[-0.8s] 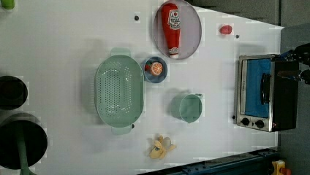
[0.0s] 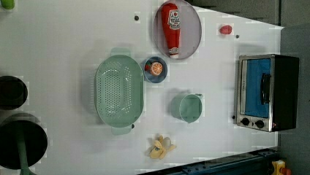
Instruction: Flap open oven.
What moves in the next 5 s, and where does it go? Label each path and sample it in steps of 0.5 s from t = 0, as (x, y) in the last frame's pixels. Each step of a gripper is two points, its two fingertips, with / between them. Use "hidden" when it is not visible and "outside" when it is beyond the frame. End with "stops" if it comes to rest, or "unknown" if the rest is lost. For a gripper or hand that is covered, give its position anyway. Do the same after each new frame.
blue oven door with black handle: (258, 88) (258, 88) (258, 88) (258, 88) (258, 88) (258, 88) (258, 88) (258, 88) (257, 88) (251, 88) (244, 87)
black robot gripper: outside outside (281, 100)/(281, 97) (278, 97)/(278, 94) (274, 91)/(274, 88) (270, 91)/(270, 89) (267, 91)/(267, 89) (265, 91)/(265, 88) (263, 89)/(263, 87) (249, 89)/(249, 86) (236, 89)/(236, 86)

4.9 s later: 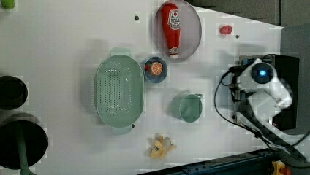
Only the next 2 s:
blue oven door with black handle: (246, 87) (238, 87) (232, 87) stops
black robot gripper: (238, 89)/(238, 86) (228, 89)/(228, 86) (217, 88)/(217, 83) (219, 78)/(218, 71) (240, 62)/(238, 58)

